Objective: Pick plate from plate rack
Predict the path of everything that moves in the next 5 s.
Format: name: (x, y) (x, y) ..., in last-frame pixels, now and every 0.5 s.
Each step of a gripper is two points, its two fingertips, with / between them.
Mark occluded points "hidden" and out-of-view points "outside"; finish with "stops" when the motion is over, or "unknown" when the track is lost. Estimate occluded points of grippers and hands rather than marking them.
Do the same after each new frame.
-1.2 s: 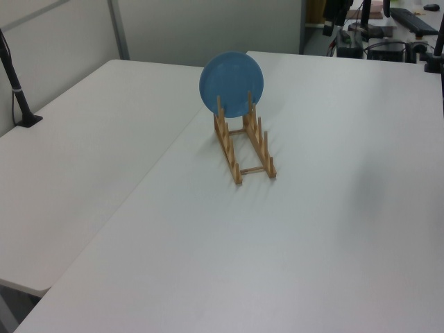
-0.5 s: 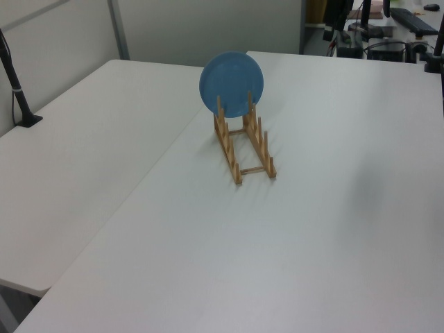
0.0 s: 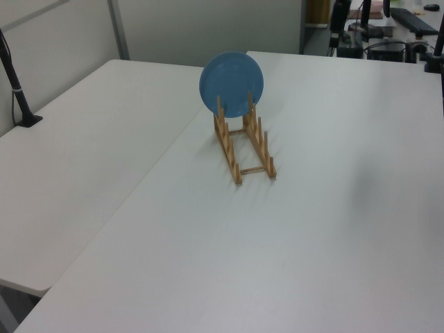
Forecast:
blue plate: (232, 84) (232, 84) (232, 84) (232, 84) (232, 84) (228, 83) (225, 83) (225, 83) (224, 81) (220, 73) (221, 49)
wooden plate rack: (242, 135) (242, 135) (242, 135) (242, 135) (242, 135) (240, 134) (238, 133) (238, 133) (237, 132) (232, 130) (230, 129)
gripper: (338, 36)/(334, 47) (338, 31)/(339, 42) (293, 30)/(284, 41) (269, 44)/(255, 53) (257, 52)/(245, 58) (247, 56)/(246, 56) (247, 58)/(246, 59) (255, 56)/(242, 65) (248, 61)/(236, 71) (241, 61)/(240, 62) (245, 37)/(243, 38)

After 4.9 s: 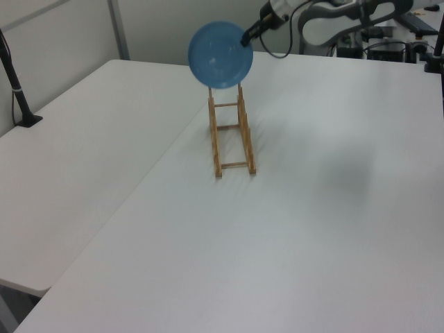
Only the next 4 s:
blue plate: (221, 55) (266, 50) (327, 66) (355, 112) (344, 149) (344, 156) (343, 160) stops
gripper: (244, 43)/(243, 44) (271, 27)/(270, 28) (341, 49)/(341, 49) (358, 96)/(358, 96) (349, 130)/(349, 131) (348, 134)/(348, 135) (342, 87)/(335, 90) (353, 27)/(334, 27) (347, 22)/(334, 31)

